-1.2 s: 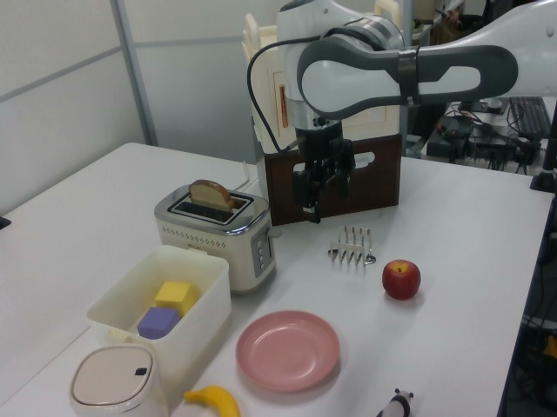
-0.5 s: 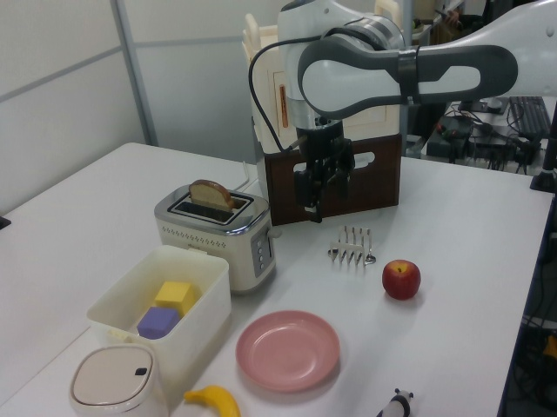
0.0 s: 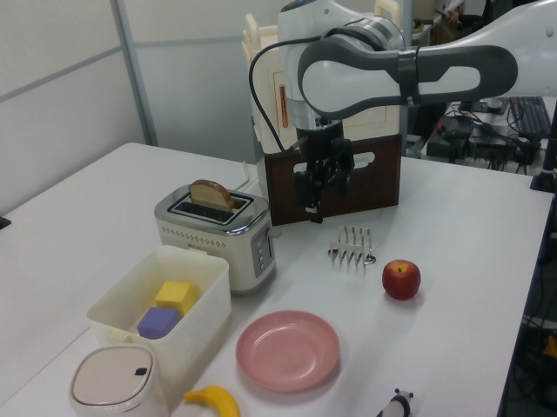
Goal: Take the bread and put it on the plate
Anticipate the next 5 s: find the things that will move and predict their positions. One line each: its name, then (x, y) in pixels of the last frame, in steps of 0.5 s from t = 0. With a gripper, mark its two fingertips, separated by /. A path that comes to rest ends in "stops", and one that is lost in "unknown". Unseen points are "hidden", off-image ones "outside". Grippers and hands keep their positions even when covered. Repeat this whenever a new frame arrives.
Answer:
slice of bread: (212, 208) (212, 208) (212, 208) (212, 208) (213, 206) (204, 172) (218, 166) (256, 204) (280, 252) (279, 282) (273, 302)
gripper: (342, 196)/(318, 221) (316, 191)/(291, 214) (257, 175)/(228, 192) (236, 178)/(208, 195) (224, 188)/(213, 196) (211, 160)/(207, 162) (220, 127)/(216, 128) (252, 179)/(250, 181) (277, 235)/(275, 238) (266, 257)/(265, 261) (258, 282)/(257, 286)

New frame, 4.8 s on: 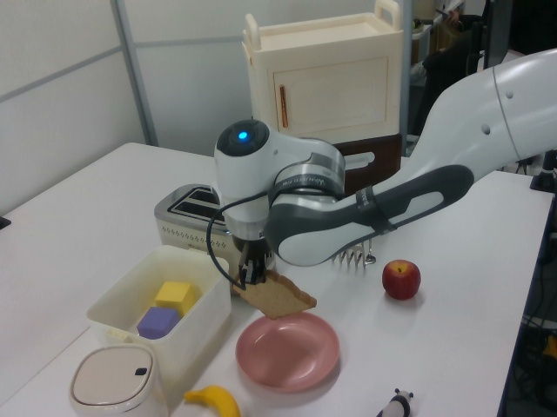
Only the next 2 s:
slice of bread: (272, 293) (274, 315) (299, 334) (319, 342) (323, 343)
gripper: (261, 274)/(260, 278) (259, 279)/(254, 295) (264, 254)/(248, 293) (268, 217)/(238, 247) (297, 206)/(265, 233)

